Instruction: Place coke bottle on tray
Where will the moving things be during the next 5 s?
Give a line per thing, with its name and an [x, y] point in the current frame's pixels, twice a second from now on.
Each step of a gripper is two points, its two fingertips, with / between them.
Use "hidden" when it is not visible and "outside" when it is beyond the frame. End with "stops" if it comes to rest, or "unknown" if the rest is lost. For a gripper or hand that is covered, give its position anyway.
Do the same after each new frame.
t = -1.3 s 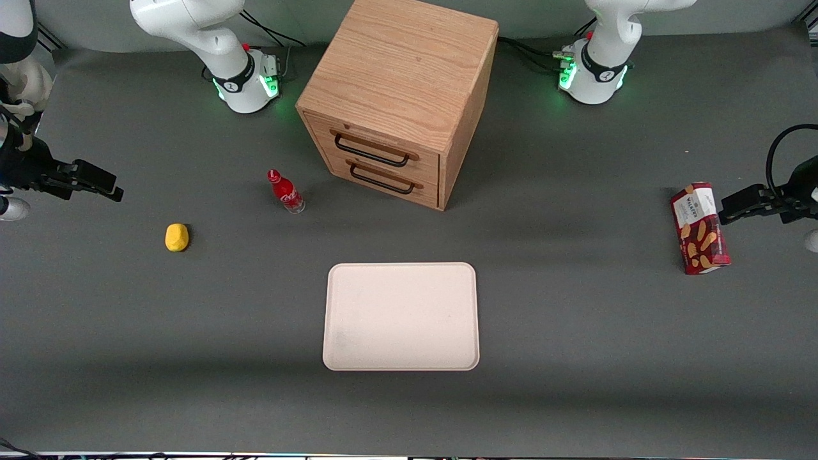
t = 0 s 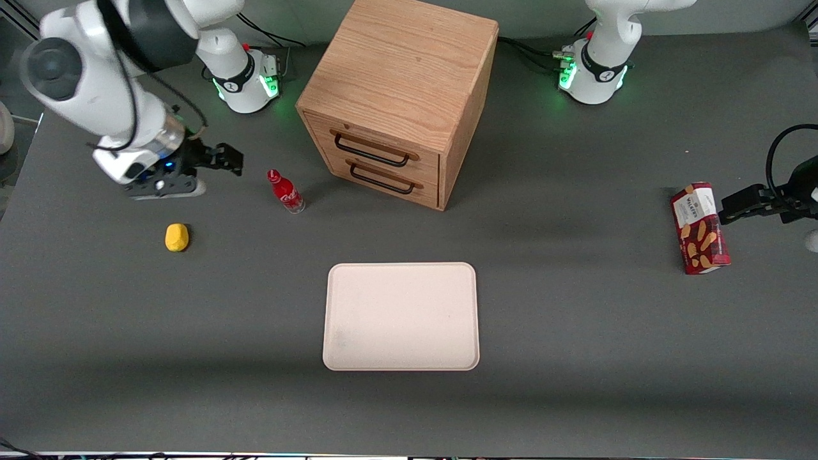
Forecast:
red coke bottle: [286, 192] [286, 192] [286, 192] [286, 192] [286, 192] [286, 192] [286, 193] [283, 206] [275, 234] [266, 261] [276, 301]
gripper: [199, 174]/[240, 171] [244, 166]/[280, 165] [252, 173]/[287, 172] [257, 180]/[291, 179] [261, 184]/[292, 183] [265, 184]/[291, 184] [272, 186]/[286, 185] [267, 189]/[281, 188] [231, 196]/[248, 196] [215, 228]/[235, 227] [251, 295]/[269, 294]

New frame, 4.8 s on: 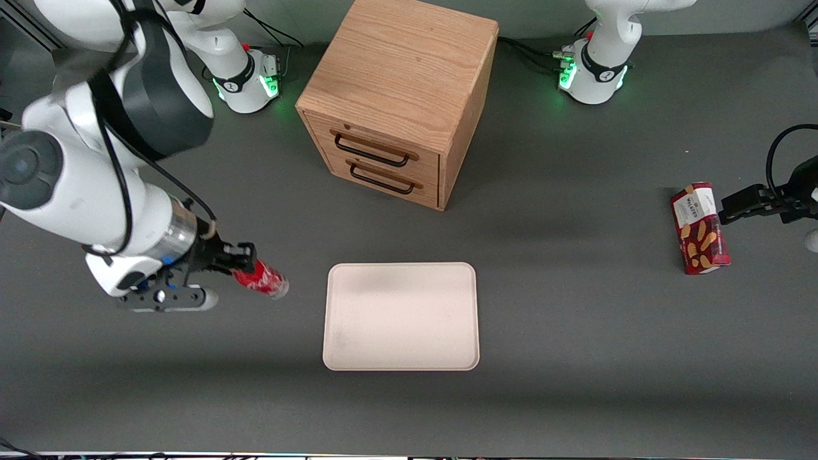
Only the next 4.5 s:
red coke bottle: [261, 277] [302, 323] [331, 340] [339, 341] [342, 340] stops
gripper: [232, 269]/[252, 268] [280, 322]/[298, 321] [314, 335]/[331, 333] [324, 332]/[340, 330] [322, 331]/[340, 329] [321, 332]/[342, 330] [311, 337]/[350, 332] [263, 312]/[307, 309] [157, 227]/[203, 232] [110, 151]/[156, 157]

